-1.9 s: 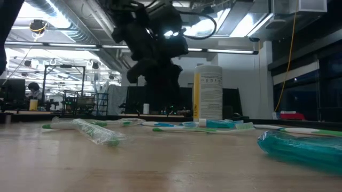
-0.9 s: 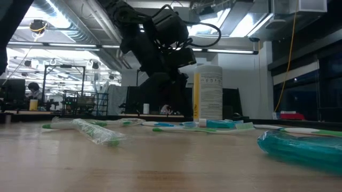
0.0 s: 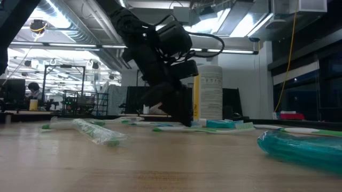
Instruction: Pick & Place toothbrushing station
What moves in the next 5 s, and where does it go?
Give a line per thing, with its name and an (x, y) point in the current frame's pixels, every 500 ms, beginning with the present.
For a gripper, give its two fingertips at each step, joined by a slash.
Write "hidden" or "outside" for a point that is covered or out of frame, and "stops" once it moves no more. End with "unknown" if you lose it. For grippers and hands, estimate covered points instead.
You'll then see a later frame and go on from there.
blue and white toothbrush: (164, 124) (168, 70) (150, 44) (121, 45) (107, 54) (102, 65) (102, 74) (104, 84) (103, 93) (102, 95) (101, 97)
robot's left gripper: (189, 125)/(188, 125) (204, 82)/(204, 82) (165, 36)/(165, 36) (133, 28)/(133, 28) (101, 37)/(102, 37) (99, 51)/(99, 51) (104, 58)/(104, 58) (105, 68)/(106, 68) (107, 77)/(107, 77) (107, 80)/(107, 80) (108, 78)/(111, 77)

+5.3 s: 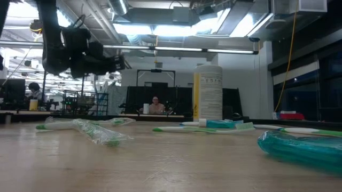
robot's left gripper: (114, 67)/(117, 66) (108, 69)/(111, 69) (111, 69)/(115, 68) (114, 66)/(121, 66) (108, 76)/(112, 76) (112, 81)/(116, 81) (113, 81)/(115, 82) (114, 82)/(114, 82) (116, 81)/(118, 81) (115, 85)/(119, 85) (115, 86)/(117, 86)

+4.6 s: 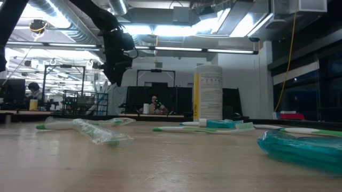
blue and white toothbrush: (100, 99) (100, 99) (103, 92) (105, 86) (107, 79) (104, 83) (100, 87) (99, 94) stops
robot's left gripper: (114, 86)/(119, 86) (115, 86)/(117, 86) (116, 86)/(116, 86) (119, 63)/(120, 63) (116, 61)/(117, 61) (104, 63)/(105, 63) (103, 67)/(104, 67) (105, 75)/(105, 75) (104, 75)/(106, 75) (103, 67)/(108, 66) (127, 55)/(130, 51)

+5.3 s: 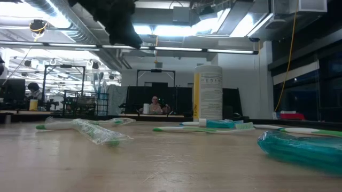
robot's left gripper: (140, 49)/(141, 45) (166, 64)/(168, 60) (178, 90)/(179, 89) (182, 110)/(182, 110) (181, 116)/(181, 115) (183, 119)/(184, 119) (184, 119)/(185, 119) (185, 119)/(186, 119) (185, 119)/(184, 121) (185, 120)/(185, 121) (183, 122)/(182, 123)

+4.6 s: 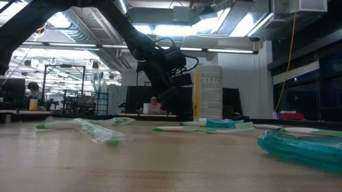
blue and white toothbrush: (211, 123) (205, 123) (200, 122) (195, 122) (192, 124) (192, 124) (192, 124) (192, 124) (190, 124) (170, 123) (147, 122)
robot's left gripper: (185, 120)/(185, 121) (182, 122)/(182, 123) (176, 125)/(176, 125) (151, 132)/(151, 132) (118, 116)/(118, 116) (155, 106)/(155, 104) (189, 116)/(190, 115) (187, 122)/(188, 123) (185, 126)/(185, 126) (159, 130)/(159, 130) (156, 114)/(156, 113)

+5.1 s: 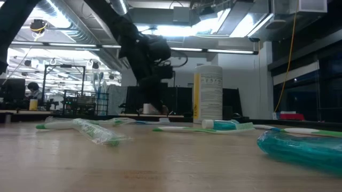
blue and white toothbrush: (143, 122) (143, 122) (141, 122) (137, 107) (141, 55) (117, 54) (101, 67) (103, 81) (103, 87) (103, 93) (103, 97)
robot's left gripper: (162, 112)/(163, 112) (167, 116)/(168, 117) (164, 123)/(165, 124) (167, 115)/(167, 115) (159, 38)/(159, 38) (125, 37)/(126, 36) (104, 45)/(105, 45) (111, 60)/(112, 60) (113, 66)/(115, 66) (111, 62)/(117, 63) (150, 36)/(151, 32)

